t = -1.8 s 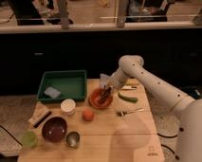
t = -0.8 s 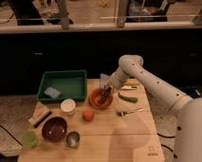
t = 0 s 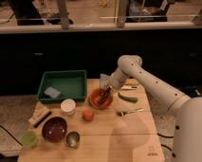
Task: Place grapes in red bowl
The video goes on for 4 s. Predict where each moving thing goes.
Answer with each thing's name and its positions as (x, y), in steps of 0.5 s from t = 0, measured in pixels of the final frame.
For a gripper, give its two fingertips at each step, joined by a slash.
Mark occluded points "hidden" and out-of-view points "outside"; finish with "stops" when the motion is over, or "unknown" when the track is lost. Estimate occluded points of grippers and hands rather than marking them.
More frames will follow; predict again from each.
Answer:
robot's right gripper: (106, 94)/(104, 92) (106, 95)/(103, 91) (111, 100)/(99, 87) (111, 100)/(100, 87) (110, 97)/(103, 90) (114, 100)/(101, 86) stops

